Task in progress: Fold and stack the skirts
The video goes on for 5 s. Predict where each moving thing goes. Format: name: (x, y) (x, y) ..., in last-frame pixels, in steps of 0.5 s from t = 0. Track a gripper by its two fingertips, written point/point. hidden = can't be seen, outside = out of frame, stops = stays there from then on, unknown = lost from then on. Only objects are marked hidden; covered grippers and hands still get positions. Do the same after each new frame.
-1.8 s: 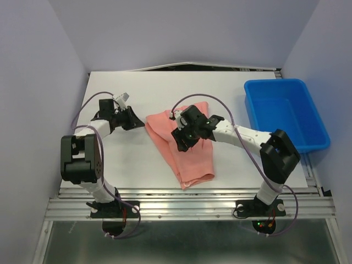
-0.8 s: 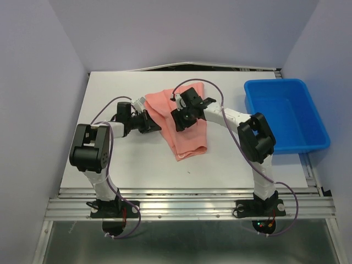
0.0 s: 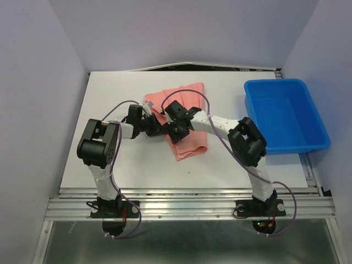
robot's left gripper: (167, 131)/(167, 131) (167, 132)/(167, 132) (167, 131)/(167, 131) (167, 131)/(167, 131) (163, 135)/(163, 135) (169, 147)/(169, 147) (168, 144)/(168, 144) (169, 145)/(169, 145) (169, 145)/(169, 145) (159, 144)/(159, 144) (165, 139)/(165, 139)
robot's right gripper: (174, 142)/(179, 138) (178, 141)/(178, 141) (177, 141)/(178, 141) (174, 147)/(174, 147) (174, 146)/(174, 146) (173, 145)/(173, 145) (173, 142)/(173, 142) (173, 140)/(173, 140) (167, 139)/(167, 139) (168, 144)/(169, 144) (167, 135)/(175, 133)

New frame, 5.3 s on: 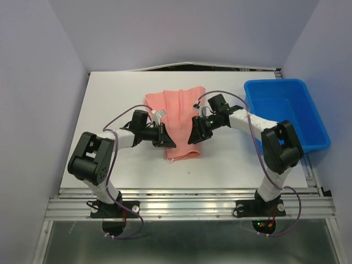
pink skirt: (178, 120) (179, 120) (181, 120) (181, 121) (178, 130) (177, 130) (177, 130) (175, 130) (169, 141) (179, 157) (179, 155)
robot's left gripper: (176, 145)/(176, 145) (170, 144)/(170, 144) (171, 118)/(171, 118) (162, 118)/(162, 118) (145, 99)/(157, 112) (167, 157)/(165, 175) (179, 157)/(178, 171) (175, 160)/(175, 160) (181, 171)/(181, 171) (186, 175)/(186, 175) (187, 151)/(187, 151)
robot's right gripper: (187, 143)/(192, 142) (194, 159)/(196, 160) (187, 135)/(190, 135) (184, 138)/(187, 138) (175, 143)/(180, 143) (177, 141)/(182, 140) (177, 141)/(182, 140) (175, 143)/(179, 143) (175, 125)/(183, 122) (177, 120)/(181, 117) (170, 143)/(172, 141)

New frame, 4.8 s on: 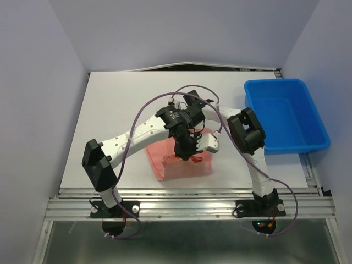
pink skirt: (179, 155) (179, 154) (179, 153) (179, 152) (179, 152) (180, 152) (162, 130) (130, 128) (111, 138) (103, 153) (104, 161)
robot's left gripper: (187, 160)/(187, 160) (183, 141)/(183, 141) (182, 136)/(182, 136) (182, 123)/(182, 128) (176, 128)/(183, 135) (174, 149)/(190, 152) (158, 129)/(173, 130) (119, 121)/(133, 126) (102, 139)/(116, 144) (93, 149)/(108, 156) (95, 159)/(108, 164)
robot's right gripper: (173, 137)/(175, 135) (170, 144)/(172, 142) (171, 144)/(172, 143) (170, 124)/(178, 120) (191, 106)/(205, 101) (204, 109)/(219, 106) (204, 111)/(220, 107) (203, 112)/(217, 108) (203, 114)/(218, 110) stops

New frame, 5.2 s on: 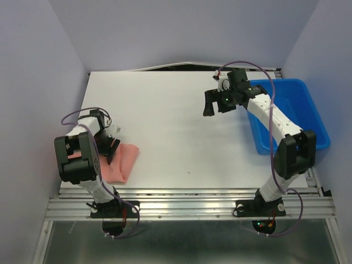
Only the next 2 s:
robot's left gripper: (97, 159)/(110, 163) (98, 159)/(112, 161) (87, 132)/(103, 135) (85, 85)/(106, 92) (151, 94)/(167, 104)
robot's right gripper: (204, 114)/(219, 110) (204, 114)/(219, 110) (204, 110)/(219, 106) (207, 113)/(223, 109) (211, 127)/(227, 123)

